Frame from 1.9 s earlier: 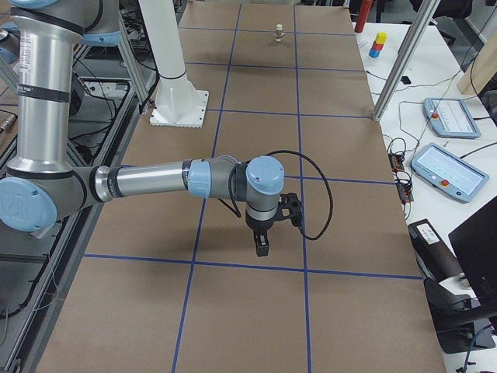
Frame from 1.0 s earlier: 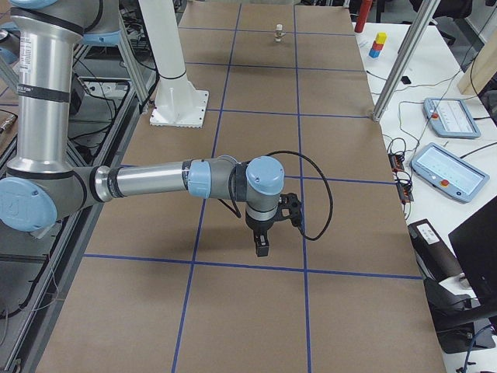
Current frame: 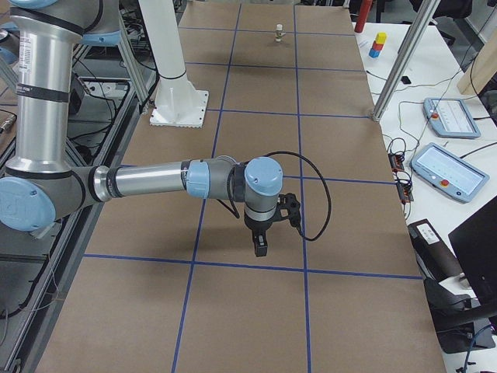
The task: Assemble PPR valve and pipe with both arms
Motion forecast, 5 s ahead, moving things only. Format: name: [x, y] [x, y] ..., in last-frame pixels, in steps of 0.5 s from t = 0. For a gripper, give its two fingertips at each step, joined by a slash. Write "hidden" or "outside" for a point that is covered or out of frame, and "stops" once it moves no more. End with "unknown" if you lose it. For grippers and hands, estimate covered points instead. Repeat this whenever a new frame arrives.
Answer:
white PPR valve: [279, 33] [279, 33] [279, 33] [279, 33] [279, 33] [279, 33] [281, 33] [285, 33] [284, 54] [282, 77] [281, 94]
robot's left gripper: outside/[274, 3] [281, 12]/[279, 19] [282, 21]/[279, 27] [283, 23]/[280, 29] [282, 25]/[280, 29] [282, 25]/[280, 29] [282, 25]/[281, 28] [287, 26]/[286, 28] [289, 43]/[289, 46] [283, 71]/[283, 74] [282, 89]/[283, 93]
robot's right gripper: [254, 225]/[259, 252] [254, 225]/[258, 252] [254, 225]/[258, 252] [254, 225]/[258, 252] [254, 225]/[258, 252] [254, 225]/[258, 252] [254, 225]/[258, 252] [255, 221]/[260, 248] [257, 216]/[264, 241] [259, 212]/[268, 236] [259, 209]/[267, 233]

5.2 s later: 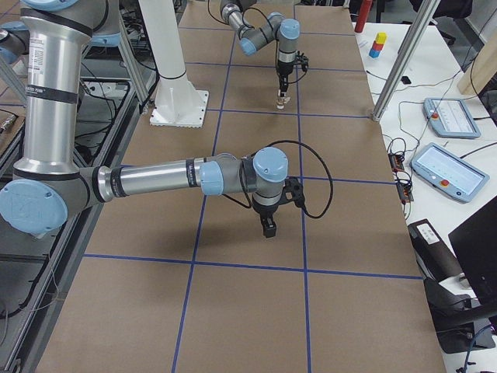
robot's left gripper: [282, 92]/[283, 97] [282, 96]/[283, 100] [281, 98]/[282, 103] [282, 99]/[282, 103] [282, 99]/[282, 104] [282, 97]/[283, 105] [282, 90]/[283, 99] [280, 69]/[279, 76] [277, 58]/[276, 65] stops
robot's right gripper: [259, 209]/[267, 233] [259, 209]/[266, 233] [258, 209]/[266, 233] [258, 209]/[265, 233] [258, 209]/[265, 233] [258, 209]/[265, 233] [260, 207]/[266, 231] [266, 203]/[269, 227] [269, 198]/[270, 219] [268, 196]/[269, 217] [269, 196]/[271, 214]

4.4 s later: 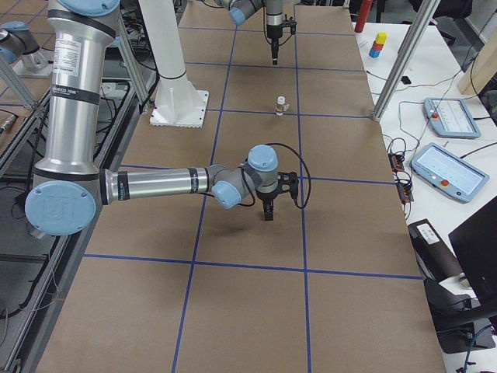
small metal pipe fitting: hidden hidden hidden [269, 216] [269, 216] [269, 216] [269, 216] [275, 201] [288, 168] [287, 126] [280, 99]
robot's left gripper: [277, 58]/[276, 65] [277, 57]/[276, 64] [277, 57]/[276, 64] [277, 58]/[276, 65] [277, 57]/[276, 65] [277, 57]/[276, 65] [277, 57]/[276, 65] [277, 57]/[276, 64] [279, 53]/[278, 60] [281, 38]/[278, 45] [283, 26]/[279, 33]
robot's right gripper: [269, 196]/[270, 217] [267, 195]/[269, 214] [271, 198]/[273, 215] [269, 201]/[271, 217] [270, 202]/[272, 215] [270, 202]/[272, 215] [270, 205]/[272, 215] [272, 207]/[272, 213] [288, 173]/[289, 179] [289, 114]/[289, 119] [279, 91]/[278, 94]

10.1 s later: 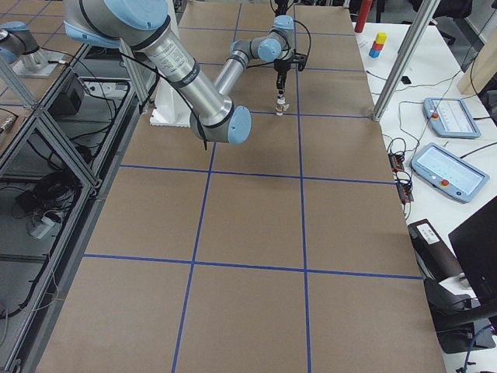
robot's left gripper: [285, 19]/[280, 28] [285, 19]/[280, 27] [285, 19]/[280, 27] [285, 19]/[280, 27] [284, 19]/[280, 27] [284, 19]/[280, 27] [284, 19]/[280, 27] [284, 19]/[280, 27] [284, 17]/[279, 24] [285, 4]/[279, 12] outside/[275, 1]
robot's right gripper: [282, 91]/[281, 94] [281, 91]/[280, 95] [281, 91]/[280, 95] [282, 92]/[281, 96] [282, 93]/[281, 96] [282, 93]/[281, 96] [282, 93]/[281, 96] [283, 90]/[280, 98] [285, 86]/[281, 98] [281, 108]/[279, 123] [280, 151]/[281, 169]

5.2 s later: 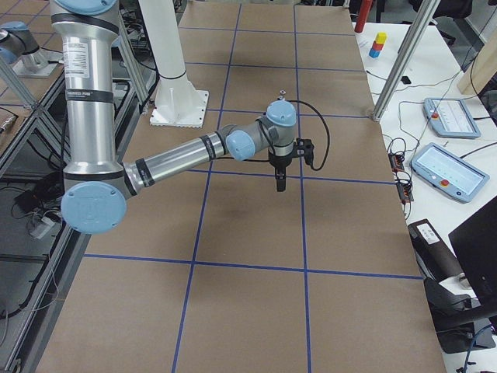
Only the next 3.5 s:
robot's right gripper: [279, 169]/[281, 188] [270, 213]/[272, 237] [262, 224]/[264, 249] [266, 221]/[268, 246] [265, 222]/[266, 247] [264, 222]/[264, 248] stops

